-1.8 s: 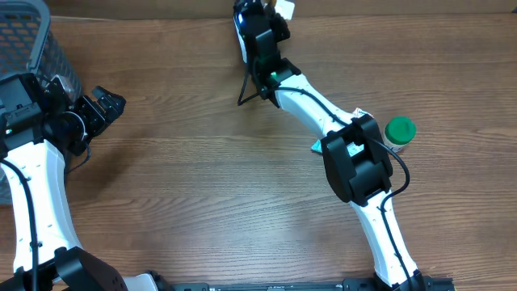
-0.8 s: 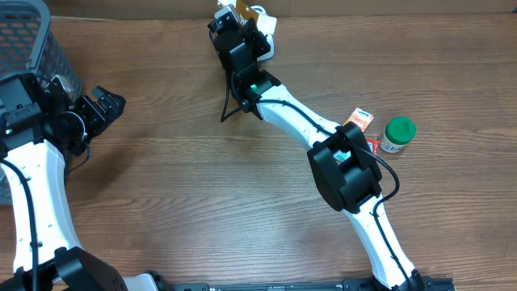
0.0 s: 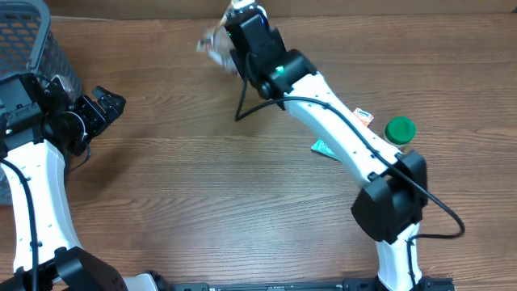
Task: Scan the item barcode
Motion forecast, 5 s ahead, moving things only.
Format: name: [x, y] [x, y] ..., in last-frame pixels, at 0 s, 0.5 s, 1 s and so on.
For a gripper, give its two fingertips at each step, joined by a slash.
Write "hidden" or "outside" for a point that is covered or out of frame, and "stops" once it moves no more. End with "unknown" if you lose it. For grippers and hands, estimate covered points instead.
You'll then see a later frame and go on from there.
beige and brown snack pouch: [222, 42] [231, 127] [235, 162] stops
robot's right gripper: [257, 54]/[264, 50] [246, 129]/[280, 116] [250, 129]/[286, 116] [250, 129]/[286, 116] [250, 129]/[286, 116] [246, 132]/[282, 118] [241, 137]/[276, 121] [246, 121]/[286, 101] [257, 118]/[301, 95] [326, 88]/[377, 74] [370, 114]/[429, 94]

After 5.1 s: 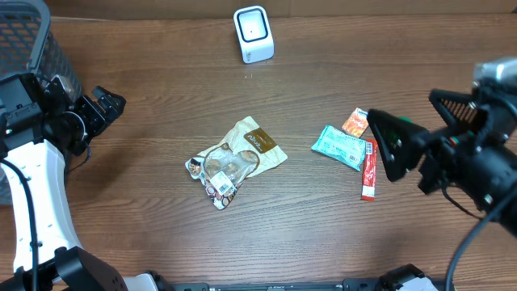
robot's left gripper: [96, 129]/[122, 103] [96, 129]/[122, 103] [96, 129]/[122, 103] [95, 129]/[122, 103] [96, 129]/[122, 103] [95, 129]/[122, 103] [96, 129]/[122, 103] [96, 129]/[122, 103] [96, 129]/[122, 103] [96, 129]/[122, 103] [95, 113]/[130, 92]
robot's right gripper: [375, 120]/[434, 99] [411, 147]/[477, 129] [439, 171]/[507, 153] [387, 154]/[441, 140] [370, 160]/[417, 144] [353, 165]/[394, 156] [356, 167]/[396, 162] stops

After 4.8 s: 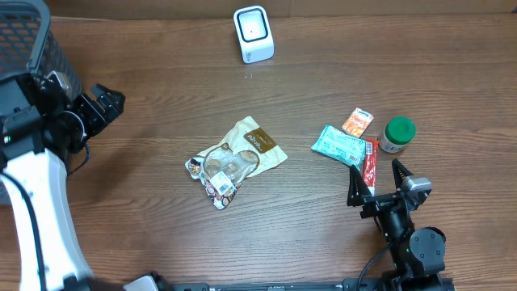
robot's left gripper: [93, 124]/[122, 98] [86, 116]/[129, 100] [123, 151]/[169, 148] [136, 204]/[181, 204] [116, 159]/[171, 178] [97, 158]/[149, 162] [126, 173]/[167, 166] stops

